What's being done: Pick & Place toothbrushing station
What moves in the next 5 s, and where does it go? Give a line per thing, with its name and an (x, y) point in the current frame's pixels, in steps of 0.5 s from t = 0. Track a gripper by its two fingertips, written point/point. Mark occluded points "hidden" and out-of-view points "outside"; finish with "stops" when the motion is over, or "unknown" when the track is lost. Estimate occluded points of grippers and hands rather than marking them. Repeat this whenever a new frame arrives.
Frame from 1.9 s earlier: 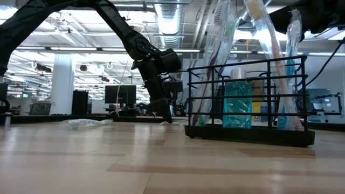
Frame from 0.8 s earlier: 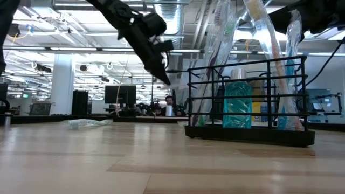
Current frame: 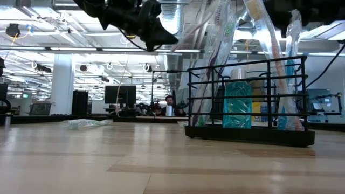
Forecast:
plastic-wrapped orange toothbrush: (195, 28) (198, 6) (208, 9) (208, 11) (209, 14) (210, 15) (210, 14) (210, 13) (211, 10) (224, 5) (241, 3)
robot's left gripper: (178, 42)/(178, 42) (189, 15)/(189, 15) (203, 15)/(203, 15) (210, 28)/(210, 28) (211, 29)/(211, 29) (211, 29)/(211, 29) (210, 29)/(210, 29) (211, 28)/(211, 28) (209, 21)/(209, 20) (192, 14)/(192, 12) (183, 21)/(183, 20)
robot's right gripper: (255, 9)/(253, 14) outside outside outside outside outside outside outside outside outside outside

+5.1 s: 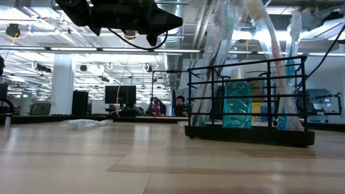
plastic-wrapped orange toothbrush: (244, 3) (262, 4) (275, 6) (288, 8) (287, 12) (289, 22) (288, 38) (290, 52) (291, 62) (291, 63) (288, 64)
robot's right gripper: outside outside outside outside outside outside (277, 0)/(277, 1) (278, 28)/(278, 29) (279, 34)/(278, 37) (280, 29)/(277, 35) (284, 15)/(279, 24)

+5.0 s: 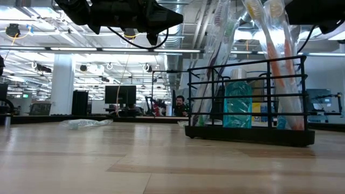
robot's right gripper: (284, 15)/(279, 24) (287, 5)/(282, 14) outside (273, 24)/(272, 28) (272, 54)/(274, 55) (273, 72)/(277, 72) (286, 96)/(290, 95) (279, 102)/(283, 103) (256, 107)/(260, 109) (244, 116)/(249, 119) (238, 123)/(245, 127)

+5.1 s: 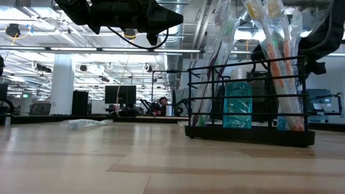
robot's right gripper: (236, 121)/(243, 126) (234, 119)/(241, 124) (234, 125)/(242, 129) (241, 129)/(248, 131) (245, 130)/(250, 131) (242, 126)/(248, 127) (240, 123)/(247, 125) (240, 129)/(247, 130) (243, 129)/(246, 129) (246, 122)/(248, 121) (246, 99)/(247, 97)

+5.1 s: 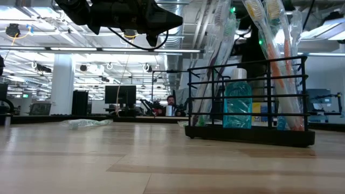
small blue mouthwash bottle: hidden (233, 55) (217, 23) (209, 8) (197, 8) (190, 4) (187, 8) (184, 9) (182, 11) (180, 9) (178, 8)
robot's left gripper: (183, 21)/(183, 20) (183, 23)/(183, 22) (179, 25)/(179, 23) (178, 19)/(176, 9) (177, 12)/outside (177, 11)/outside (178, 15)/outside (177, 17)/(174, 6) (177, 18)/(175, 6) (178, 16)/(175, 6) (177, 13)/(175, 7)
robot's right gripper: (246, 93)/(247, 91) (241, 53)/(241, 51) (235, 25)/(233, 23) (223, 14)/(221, 11) (215, 15)/(211, 12) (208, 12)/(205, 9) (205, 12)/(202, 10) (201, 12)/(197, 9) (200, 11)/(197, 9) (196, 10)/(193, 7) (198, 11)/(192, 7)

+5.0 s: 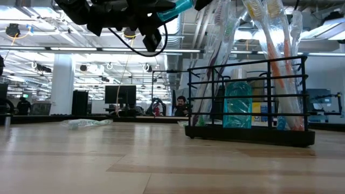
small blue mouthwash bottle: (178, 8) (180, 7) (181, 6) (181, 5) (180, 4) (180, 2) (180, 1) (180, 2) (181, 2) (182, 2) (184, 3)
robot's left gripper: (177, 13)/(175, 7) (179, 15)/(177, 9) (181, 12)/(180, 7) (185, 7)/(184, 2) (185, 5)/(185, 0) (186, 5)/(185, 0) (186, 3)/outside (186, 3)/outside (186, 4)/outside (186, 5)/(185, 1) (185, 7)/(185, 3)
robot's right gripper: (198, 11)/(192, 7) (213, 3)/(211, 3) outside outside outside outside outside outside/(186, 6) outside/(187, 3) outside/(189, 1) outside

